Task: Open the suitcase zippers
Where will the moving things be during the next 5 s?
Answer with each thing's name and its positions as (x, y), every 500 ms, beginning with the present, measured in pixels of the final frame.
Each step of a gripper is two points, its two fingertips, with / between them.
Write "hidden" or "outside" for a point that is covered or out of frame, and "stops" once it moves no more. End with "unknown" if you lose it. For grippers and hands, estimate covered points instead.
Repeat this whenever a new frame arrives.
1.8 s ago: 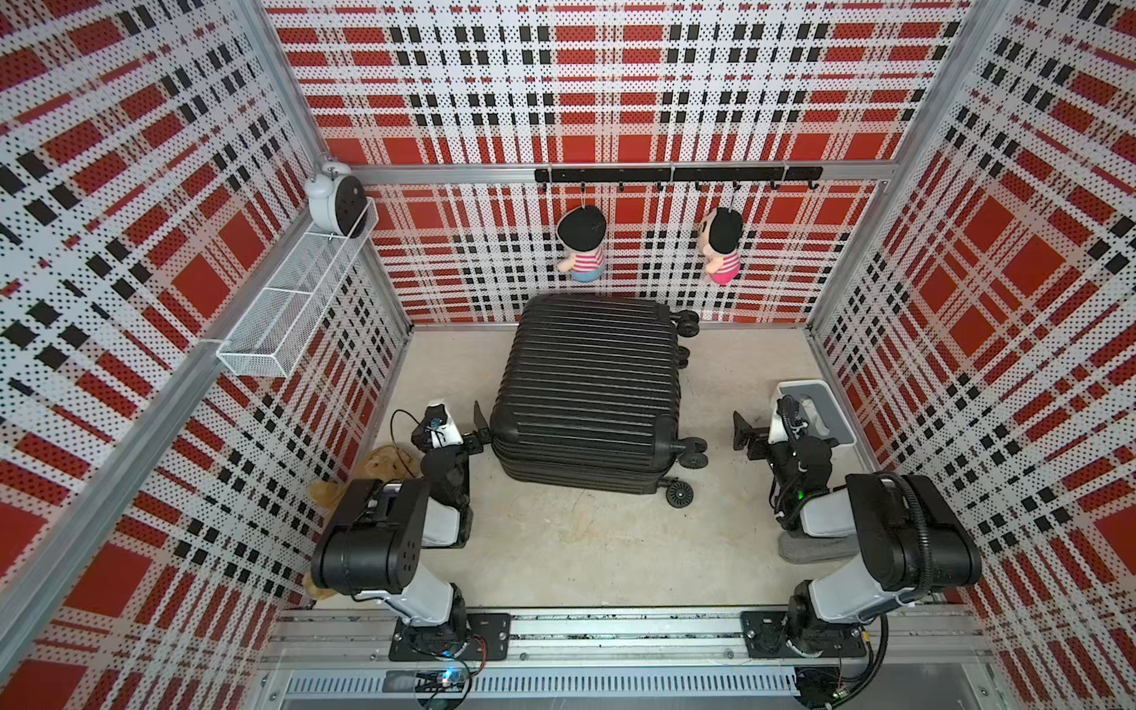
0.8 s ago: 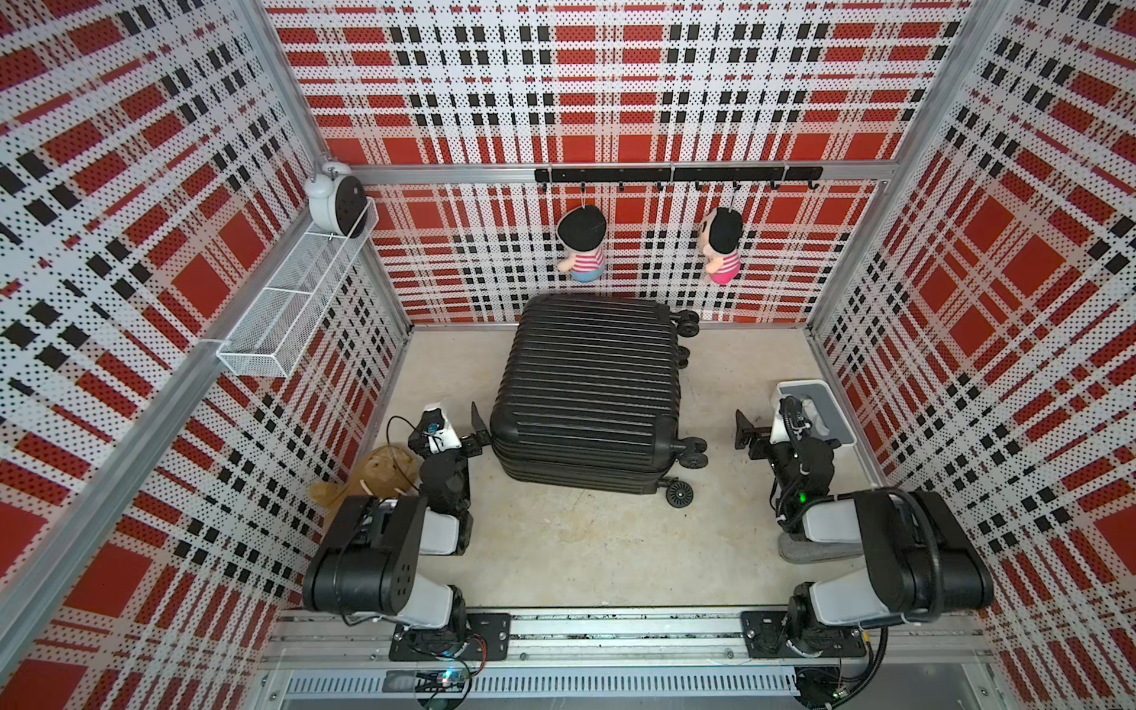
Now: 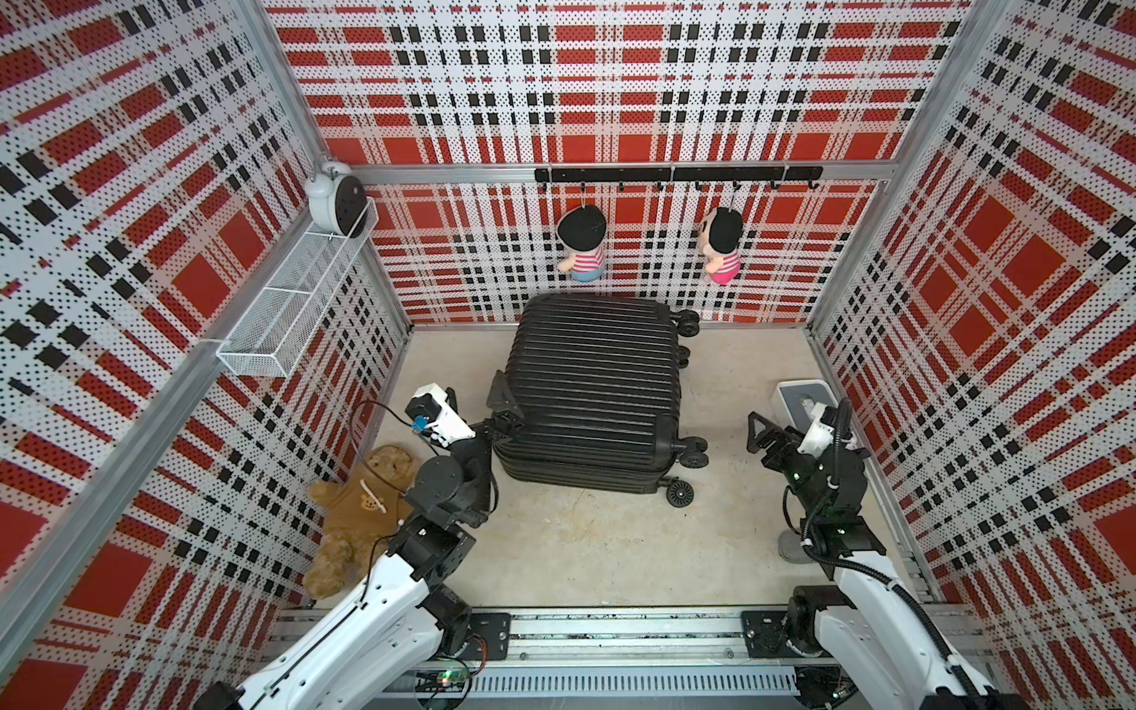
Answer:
black ribbed suitcase: (591, 392) (591, 392) (591, 392) (575, 390) stops
robot's left gripper: (455, 389)/(502, 373) (571, 423)/(616, 419) (631, 437)/(678, 438) (580, 422)/(627, 416) (539, 424)/(583, 412) (447, 403)/(485, 377) (441, 401)/(478, 374) stops
robot's right gripper: (753, 415)/(786, 429) (722, 446)/(748, 457) (701, 457)/(720, 461) (651, 461)/(672, 456) (650, 474)/(673, 461) (641, 484)/(655, 470) (629, 479)/(638, 469) (621, 474)/(631, 463) stops

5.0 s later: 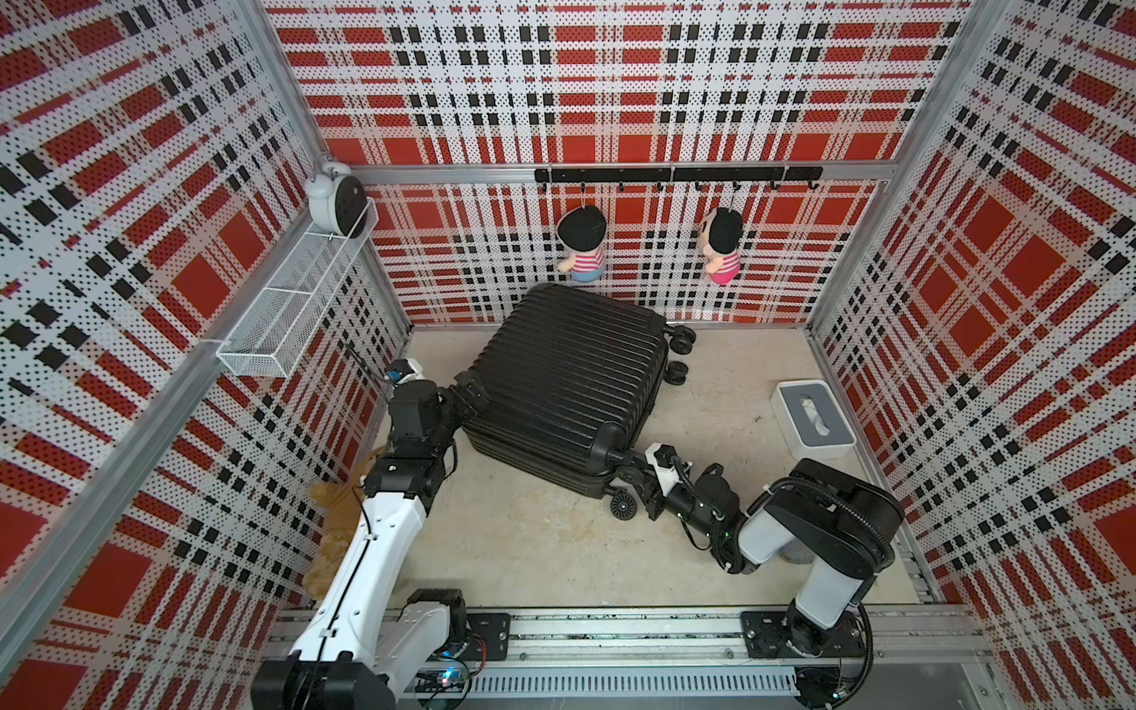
black ribbed suitcase: (568, 389) (568, 389) (568, 389) (570, 389) (567, 389) (565, 389) (589, 387) (651, 395) (672, 401) (673, 401) (681, 406)
robot's left gripper: (438, 401)/(474, 374) (437, 402)/(473, 375) (396, 418)/(424, 382) (436, 405)/(460, 374) (426, 410)/(449, 377) (420, 434)/(437, 405) (447, 417)/(465, 392) (519, 441)/(544, 422) (527, 451)/(557, 432) (506, 395)/(527, 375) (567, 424)/(586, 410)
robot's right gripper: (623, 472)/(630, 465) (623, 470)/(624, 469) (629, 473)/(630, 472) (625, 484)/(626, 483) (603, 493)/(604, 492) (596, 495)/(597, 494) (610, 495)/(611, 494) (640, 499)/(641, 498) (629, 498)/(631, 497) (631, 498)/(632, 497) (596, 491)/(598, 490)

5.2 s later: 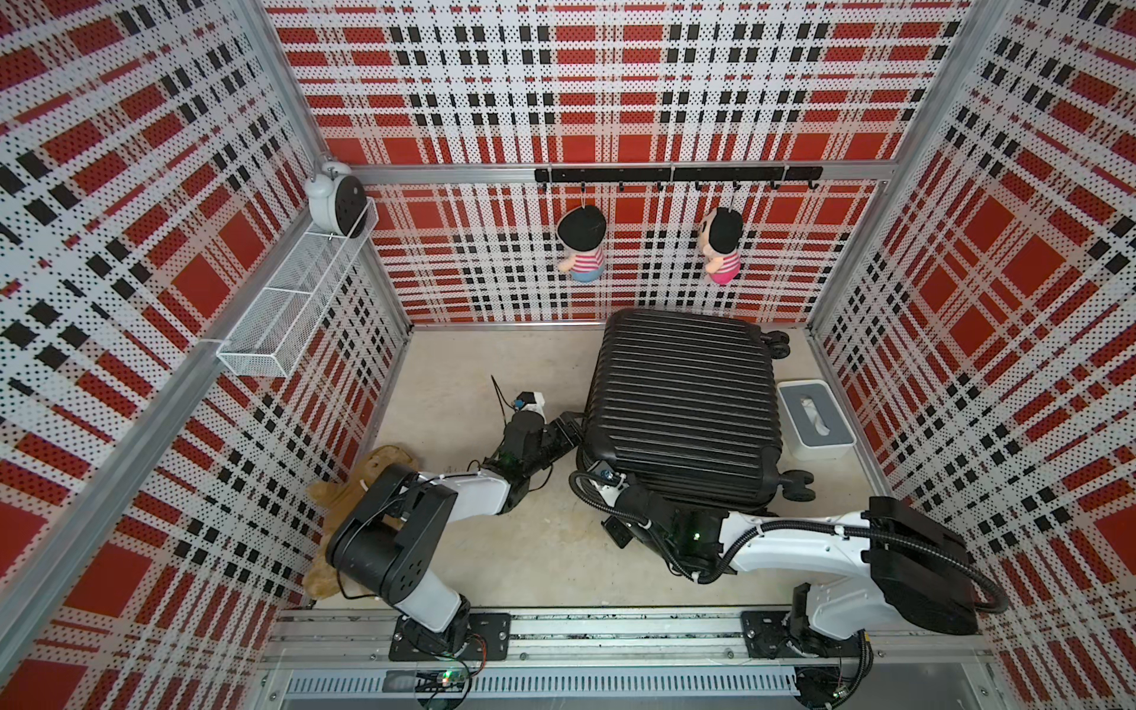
black ribbed suitcase: (685, 408) (701, 415) (701, 415) (701, 415) (693, 412) (634, 399) (608, 390) (621, 390) (619, 390) (632, 387) (632, 387)
robot's left gripper: (573, 432)/(592, 419) (549, 435)/(563, 419) (590, 422)/(599, 410) (601, 420)/(605, 410) (595, 413)/(595, 411) (542, 441)/(543, 438) (543, 454)/(544, 450) (555, 456)/(557, 453) (553, 460)/(555, 457) (622, 496)/(634, 488) (543, 426)/(567, 411)
robot's right gripper: (601, 496)/(602, 495) (627, 504)/(628, 503) (626, 504)/(627, 503) (625, 504)/(626, 503) (624, 503)/(625, 502) (621, 503)/(622, 502) (635, 496)/(637, 495) (613, 506)/(614, 505) (604, 499)/(605, 498) (661, 486)/(662, 485) (664, 489)/(666, 488)

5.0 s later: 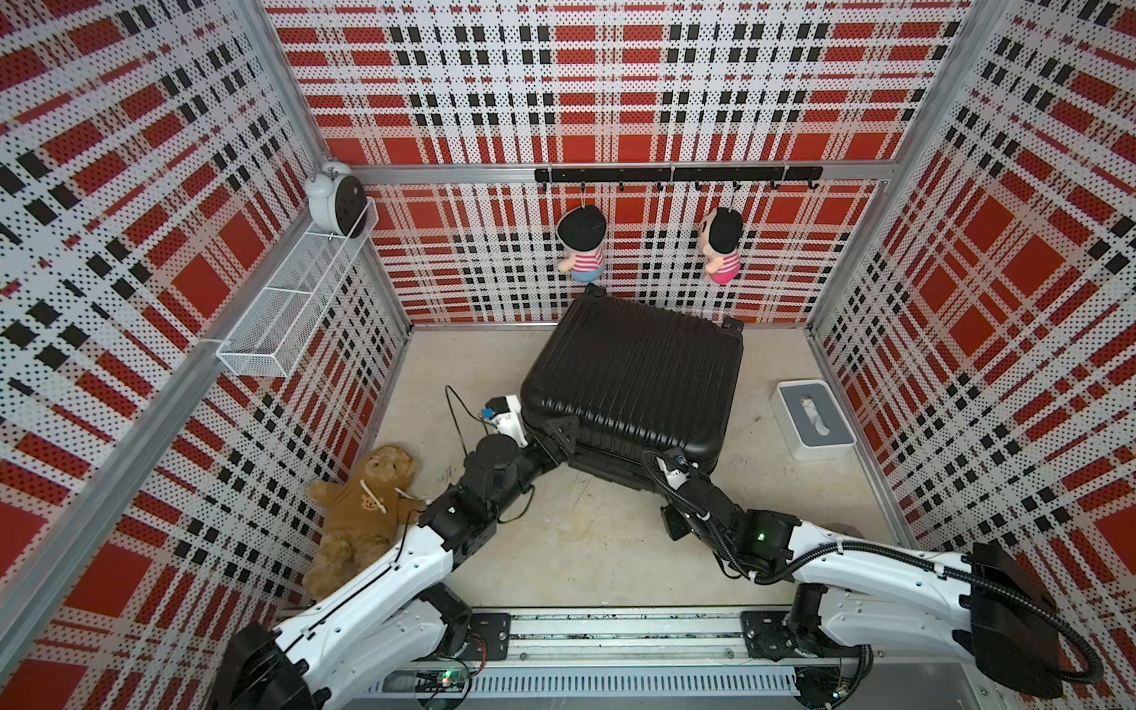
black ribbed suitcase: (632, 387) (632, 387) (633, 387) (646, 392) (650, 394) (653, 395) (669, 398) (709, 401) stops
robot's left gripper: (553, 433)/(576, 419) (482, 385)/(504, 363) (528, 358)/(545, 346) (547, 386)/(567, 379) (519, 391)/(536, 376) (545, 414)/(557, 400) (555, 421)/(559, 416) (612, 457)/(616, 453) (590, 436)/(598, 427) (586, 395)/(594, 384) (597, 363)/(603, 352)
robot's right gripper: (665, 489)/(666, 488) (662, 490)/(664, 489) (657, 491)/(659, 490) (683, 487)/(684, 486) (698, 488)/(699, 487) (696, 488)/(698, 487) (696, 487)/(697, 486) (692, 490)/(694, 490) (659, 499)/(660, 498) stops

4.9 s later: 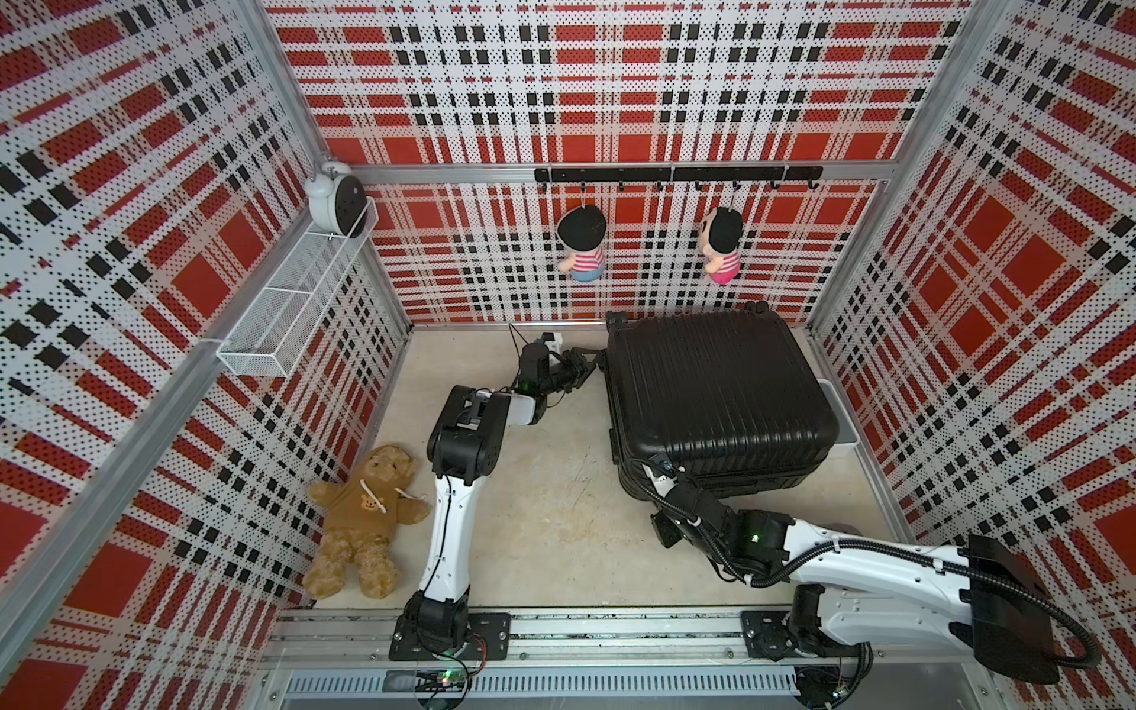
black ribbed suitcase: (717, 401) (715, 402) (713, 404) (690, 399) (642, 387) (629, 382) (616, 377) stops
robot's left gripper: (596, 364)/(602, 353) (600, 366)/(605, 353) (602, 358)/(603, 355) (564, 376)/(565, 373) (510, 415)/(510, 411) (502, 447)/(504, 443) (512, 461)/(515, 457) (519, 464)/(522, 460) (540, 471)/(541, 470) (495, 465)/(503, 454) (504, 452)/(514, 437)
robot's right gripper: (651, 498)/(652, 497) (655, 500)/(656, 499) (656, 501)/(658, 500) (656, 509)/(657, 508) (674, 486)/(675, 485) (689, 459)/(690, 458) (697, 444)/(698, 443) (688, 469)/(689, 469) (669, 476)/(670, 475) stops

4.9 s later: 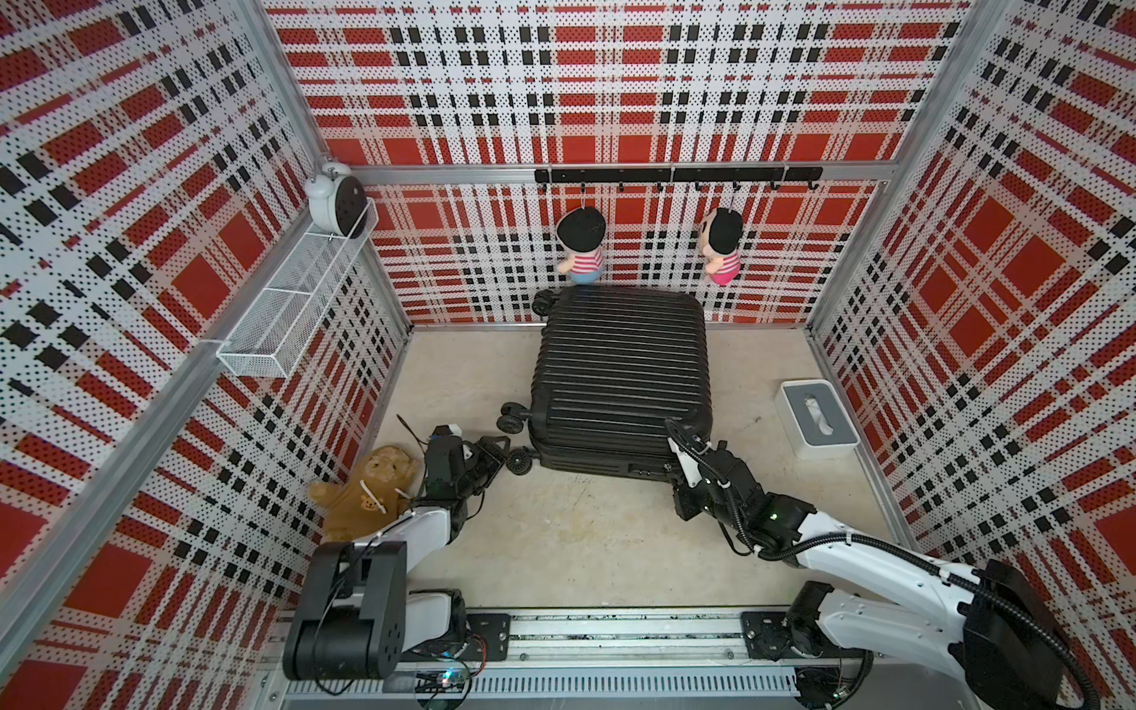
black ribbed suitcase: (618, 380) (619, 380) (628, 382) (637, 385) stops
robot's left gripper: (498, 455)/(509, 439) (516, 437)/(524, 427) (529, 446)/(537, 438) (540, 469)/(549, 461) (543, 478)/(551, 470) (508, 459)/(519, 448) (520, 462)/(533, 450) (549, 470)/(559, 461) (556, 474)/(567, 466) stops
robot's right gripper: (667, 476)/(669, 475) (663, 475)/(665, 474) (662, 476)/(663, 476) (647, 478)/(648, 478) (636, 481)/(637, 480) (633, 481)/(634, 480) (629, 482)/(630, 481) (638, 483)/(639, 482) (637, 485)/(639, 484) (622, 491)/(623, 490) (606, 492)/(607, 491)

